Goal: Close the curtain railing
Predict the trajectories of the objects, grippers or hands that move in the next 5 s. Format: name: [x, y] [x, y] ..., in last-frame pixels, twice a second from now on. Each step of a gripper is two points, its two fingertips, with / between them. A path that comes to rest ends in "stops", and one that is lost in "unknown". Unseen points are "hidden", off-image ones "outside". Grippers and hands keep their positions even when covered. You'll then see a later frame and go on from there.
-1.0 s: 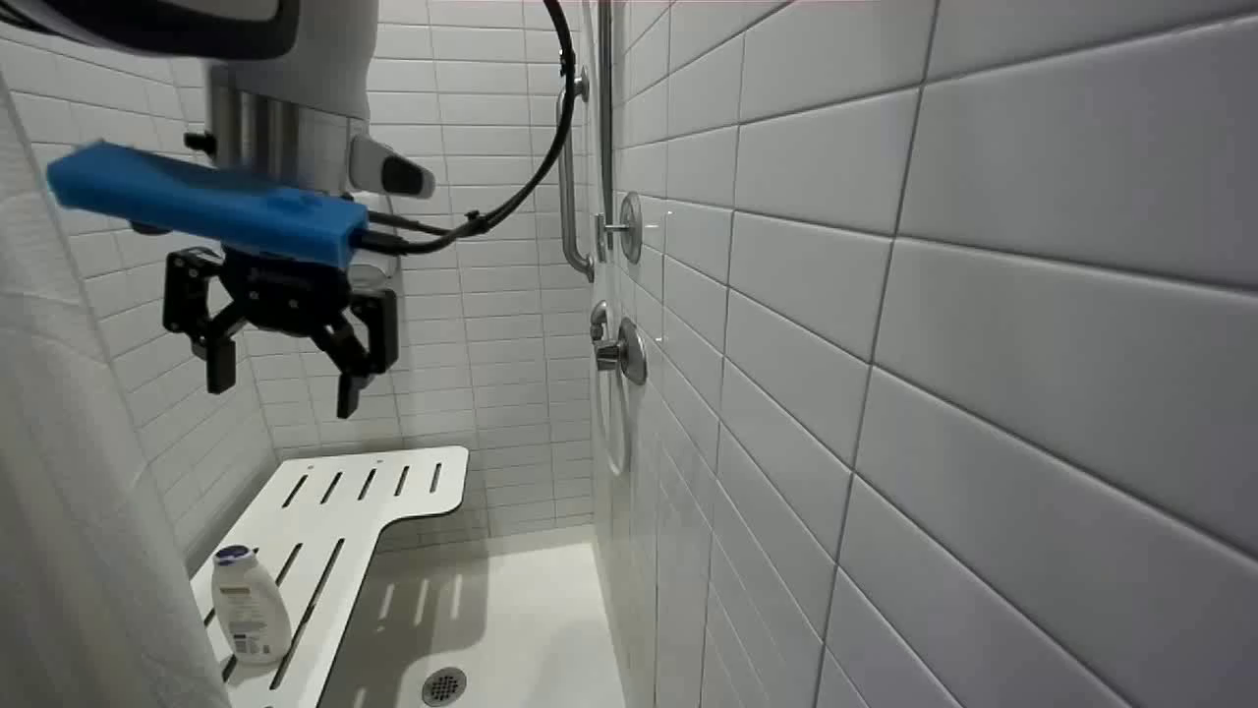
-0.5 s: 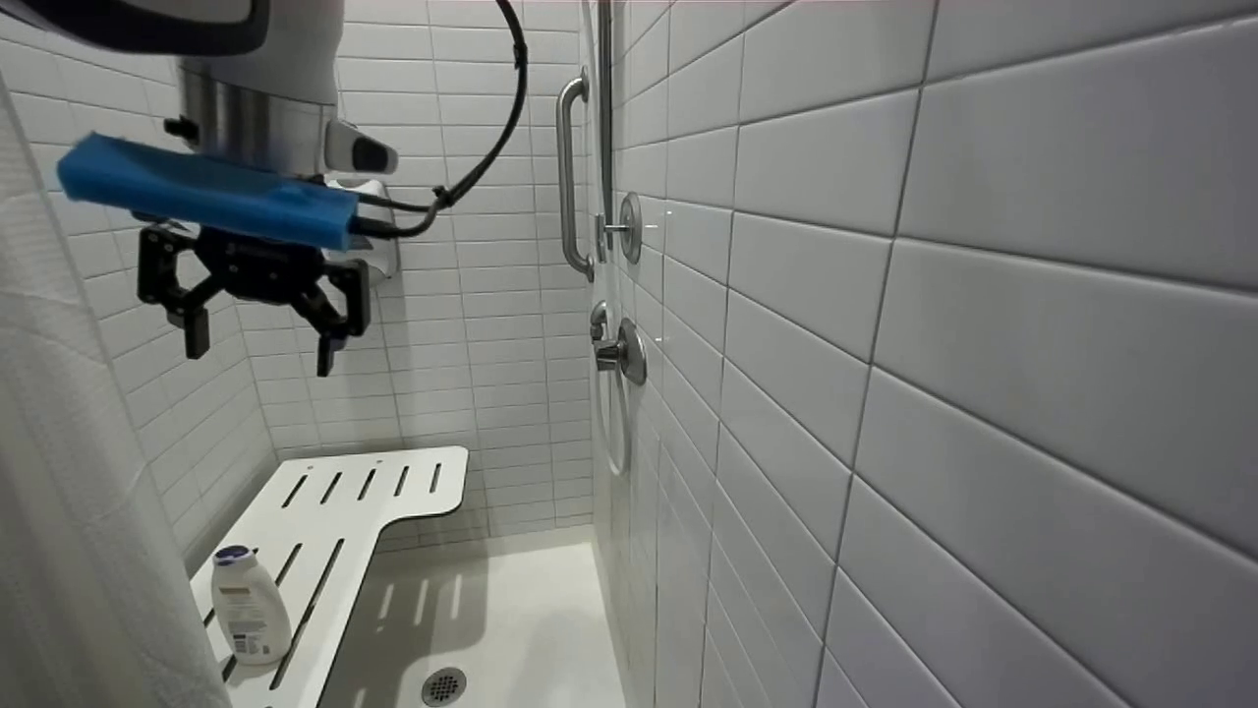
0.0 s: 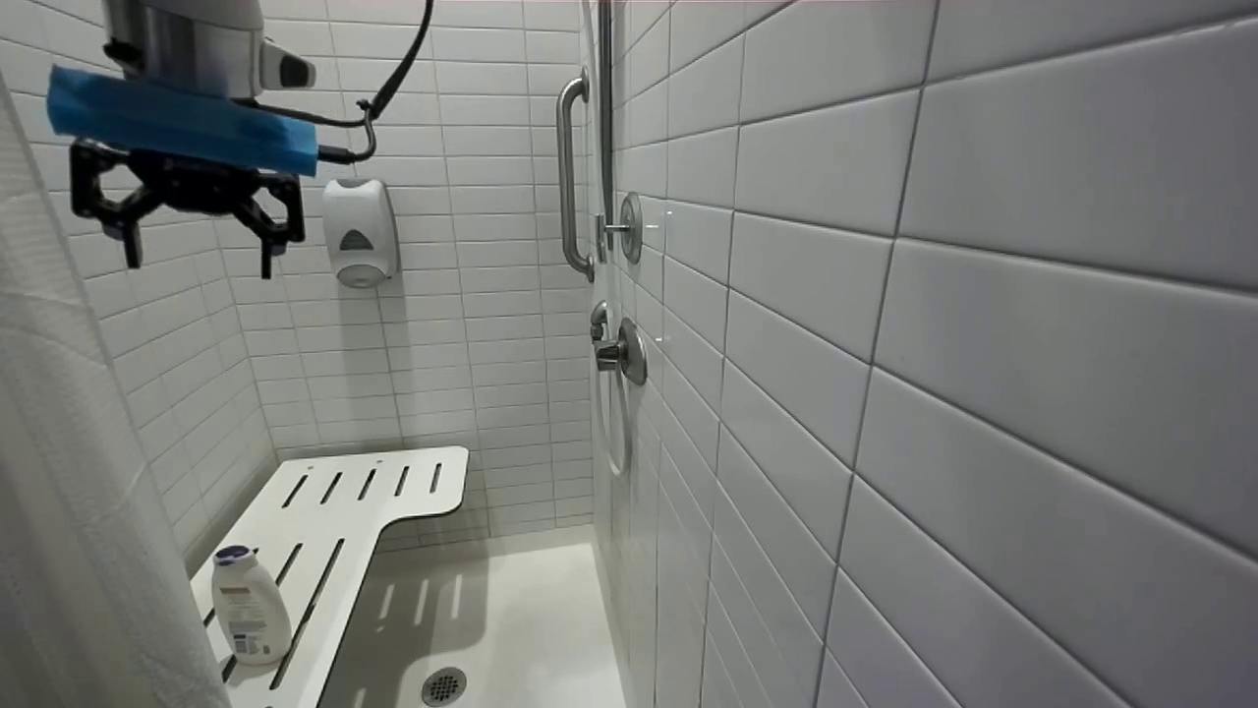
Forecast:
white shower curtain: [75, 492] [75, 492] [75, 492] [74, 498] [73, 505] [71, 517] [71, 537] [74, 523] [88, 464] [129, 427] [169, 389]
gripper: [262, 274]/[143, 263] [176, 173]/[47, 158] [69, 101]/outside [2, 66]/outside outside outside outside outside [22, 81]/[20, 80] [155, 92]/[153, 92] [259, 92]/[257, 92]

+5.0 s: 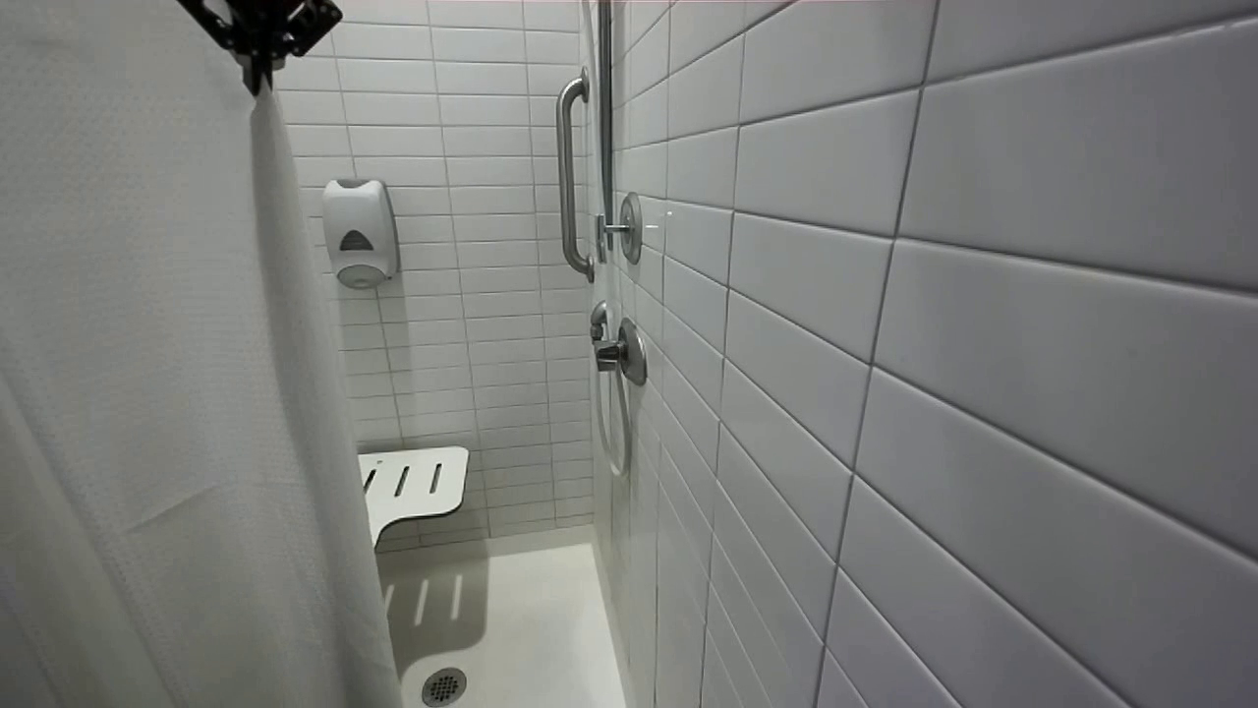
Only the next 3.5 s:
white shower curtain: [169, 389] [219, 375] [263, 360] [291, 354] [311, 351] [311, 350] [271, 354] [281, 354]
gripper: [259, 92]/[257, 92] [367, 90]/[365, 90] [496, 94]/[494, 94] [573, 97]/[571, 98] [621, 96]/[619, 97] [633, 132]/[620, 136] [654, 206]/[592, 215] [546, 229]/[446, 214]

